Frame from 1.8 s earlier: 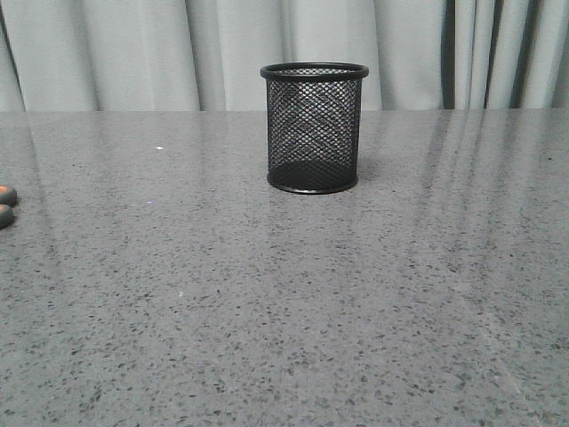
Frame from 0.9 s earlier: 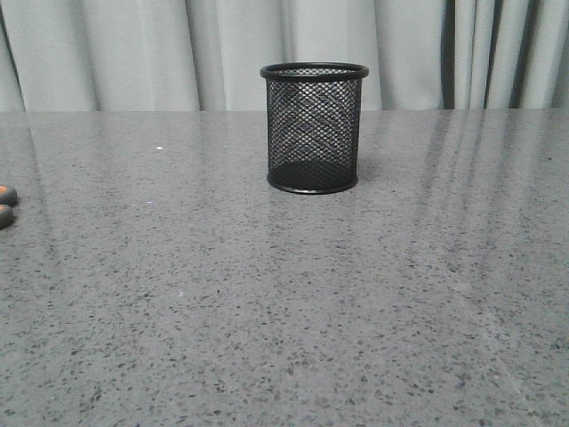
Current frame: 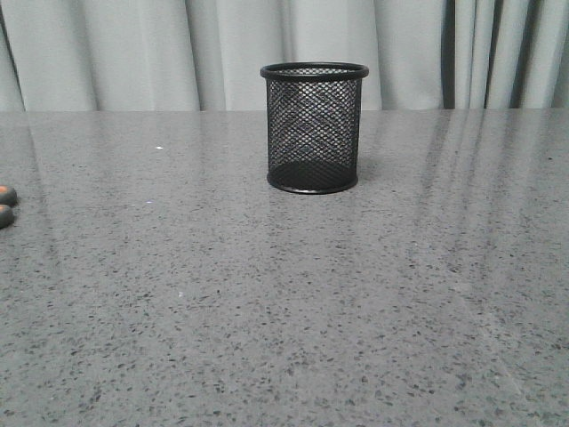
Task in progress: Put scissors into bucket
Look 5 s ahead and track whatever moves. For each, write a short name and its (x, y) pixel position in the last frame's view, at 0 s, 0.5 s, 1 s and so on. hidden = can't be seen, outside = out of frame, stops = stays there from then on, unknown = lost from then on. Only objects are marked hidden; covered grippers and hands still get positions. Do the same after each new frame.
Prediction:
grey and orange scissors: (5, 206) (5, 206) (5, 206) (5, 206) (5, 206) (5, 206) (5, 206) (5, 205) (9, 193) (18, 175) hidden

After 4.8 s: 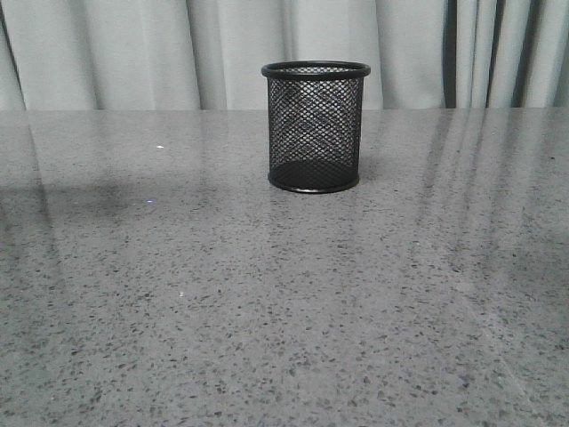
grey and orange scissors: hidden hidden hidden hidden hidden hidden (351, 19) (352, 39) (353, 54) (349, 65) (352, 66)

